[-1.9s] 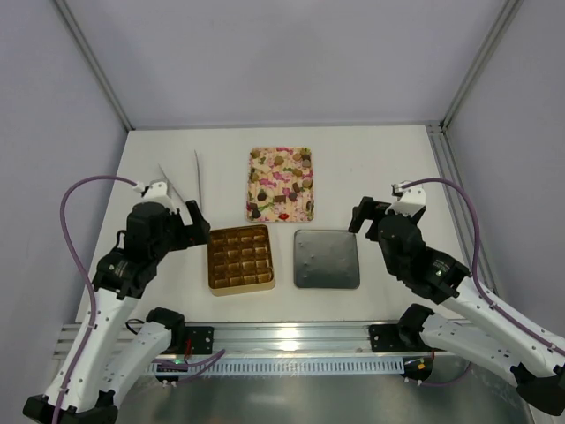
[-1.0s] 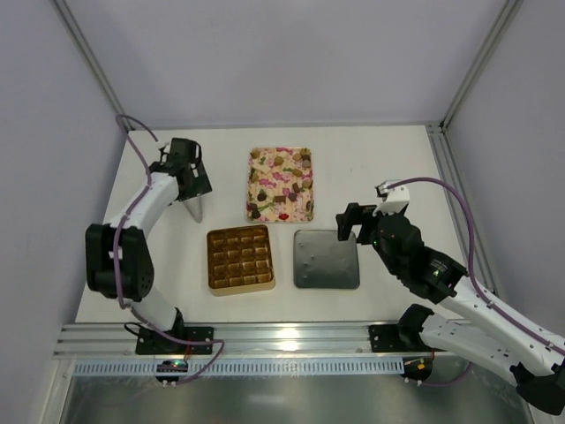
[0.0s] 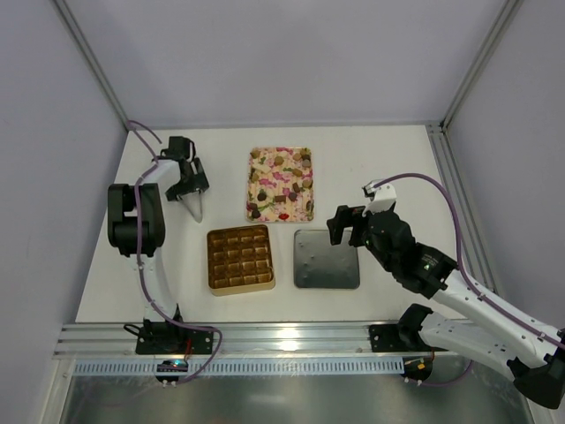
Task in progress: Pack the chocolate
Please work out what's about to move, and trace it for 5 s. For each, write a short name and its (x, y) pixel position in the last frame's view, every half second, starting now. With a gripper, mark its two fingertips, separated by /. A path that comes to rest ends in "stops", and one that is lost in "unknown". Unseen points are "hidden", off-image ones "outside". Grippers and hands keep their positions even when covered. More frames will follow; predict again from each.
metal tongs: (188, 188) (185, 184) (184, 165) (227, 177) (260, 193) (267, 199) (273, 204) (275, 207) (276, 203) (270, 200) (256, 206)
robot's left gripper: (179, 200)/(202, 191) (182, 196)/(196, 191) (176, 179)/(193, 173) (217, 184)/(232, 182) (256, 201)/(271, 203) (265, 208)/(279, 210) (266, 211)/(280, 213) (268, 211)/(282, 213) (270, 211)/(281, 213) (271, 203)/(281, 204) (262, 202)/(272, 203)
robot's right gripper: (329, 221)/(361, 216) (327, 222)/(359, 217) (329, 222)/(360, 218) (334, 223)/(366, 219) (338, 228)/(369, 225) stops

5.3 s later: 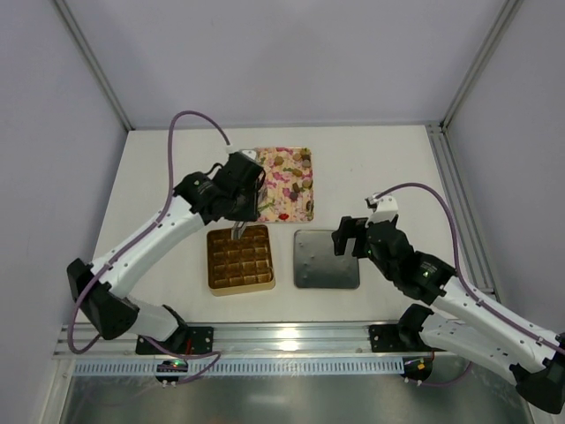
metal tongs: (248, 209) (210, 248) (207, 256) (211, 250) (234, 225) (270, 205) (279, 203) (285, 202) (284, 198) (274, 198) (249, 215)
robot's left gripper: (244, 213)/(254, 214) (206, 248)/(217, 248) (198, 259)/(211, 258) (197, 259)/(213, 258) (225, 224)/(241, 225) (266, 214)/(279, 216) (279, 206)/(292, 208) (280, 209)/(291, 210) (283, 204)/(291, 205) (277, 202)/(285, 204) (248, 217)/(258, 218)
robot's right gripper: (334, 234)/(365, 231) (326, 236)/(357, 232) (323, 237)/(353, 234) (321, 238)/(351, 234) (324, 237)/(355, 234) (330, 234)/(361, 232) stops

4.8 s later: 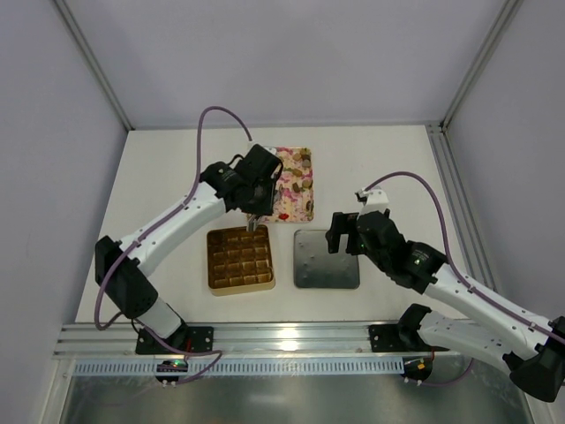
metal tongs: (261, 203) (231, 234) (216, 252) (215, 253) (241, 219) (282, 194) (289, 192) (290, 194) (286, 193) (273, 192) (236, 230)
brown oval chocolate: (297, 187) (297, 187) (297, 187) (297, 187) (297, 187) hidden hidden hidden hidden hidden (249, 209)
robot's left gripper: (261, 210)/(270, 211) (224, 237)/(234, 237) (212, 256)/(222, 256) (209, 256)/(222, 256) (233, 221)/(247, 221) (279, 201)/(292, 202) (285, 197)/(298, 197) (287, 200)/(296, 201) (286, 200)/(293, 201) (271, 198)/(278, 199) (233, 234)/(241, 234)

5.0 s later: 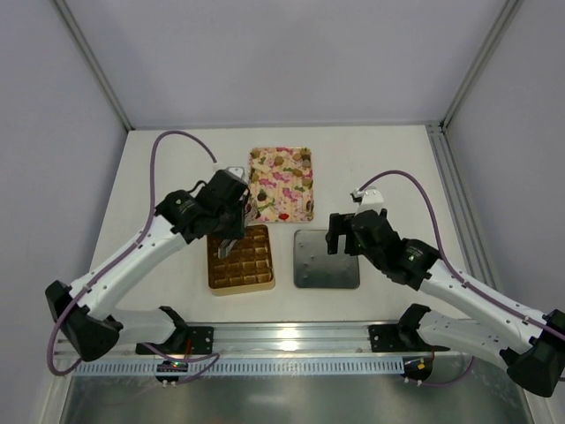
metal tongs: (237, 230) (226, 249) (227, 249) (236, 228) (250, 190) (250, 178) (251, 178) (252, 179) (249, 175) (241, 184) (235, 211)
brown oval chocolate: (250, 208) (238, 233) (237, 239) hidden (237, 239) stops
caramel oval chocolate: (254, 178) (254, 178) (254, 178) (254, 178) hidden hidden hidden hidden hidden hidden (250, 195)
robot's left gripper: (236, 232)/(243, 232) (224, 252)/(232, 252) (223, 251)/(235, 252) (231, 230)/(244, 231) (243, 199)/(257, 200) (245, 187)/(256, 187) (246, 186)/(257, 187) (249, 188)/(256, 188) (248, 186)/(255, 186) (241, 189)/(249, 189) (233, 218)/(240, 219)

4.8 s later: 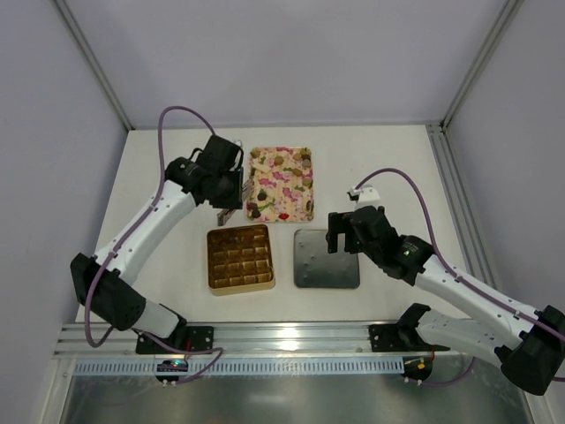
metal tongs: (234, 201) (237, 229) (239, 241) (240, 245) (252, 219) (278, 197) (291, 198) (296, 204) stops
caramel oval chocolate: (247, 185) (254, 212) (257, 225) (258, 234) stops
robot's left gripper: (234, 206)/(241, 206) (235, 233)/(242, 233) (238, 247)/(245, 248) (237, 245)/(247, 247) (242, 228)/(254, 230) (273, 205)/(287, 207) (287, 210)/(299, 212) (290, 214)/(301, 216) (291, 216)/(301, 218) (292, 218)/(300, 220) (290, 215)/(296, 216)
robot's right gripper: (328, 236)/(359, 232) (328, 238)/(359, 234) (329, 239)/(360, 235) (329, 240)/(360, 236) (330, 239)/(362, 235) (337, 238)/(369, 235) (341, 239)/(373, 236) stops

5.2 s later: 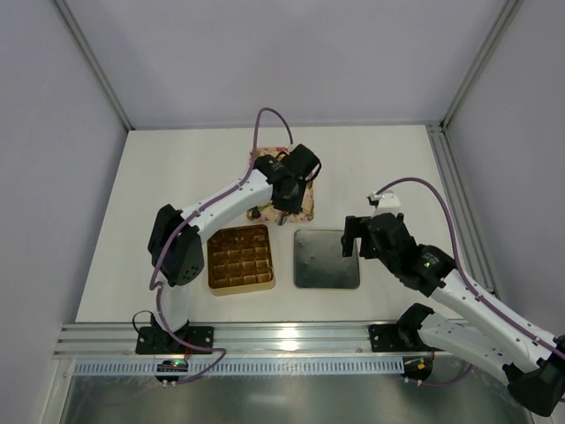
metal tongs: (293, 200) (270, 204) (233, 232) (207, 259) (202, 266) (202, 268) (207, 252) (230, 222) (247, 199) stops
robot's left gripper: (288, 211)/(294, 213) (273, 206)/(280, 207) (233, 233)/(239, 234) (206, 259)/(213, 260) (200, 266)/(207, 266) (196, 268)/(206, 268) (197, 264)/(209, 265) (233, 219)/(246, 221) (239, 210)/(251, 212) stops
robot's right gripper: (343, 239)/(375, 236) (337, 238)/(369, 235) (330, 239)/(361, 235) (326, 237)/(357, 233) (326, 237)/(356, 234) (325, 237)/(356, 234) (325, 237)/(356, 234) (322, 233)/(352, 229) stops

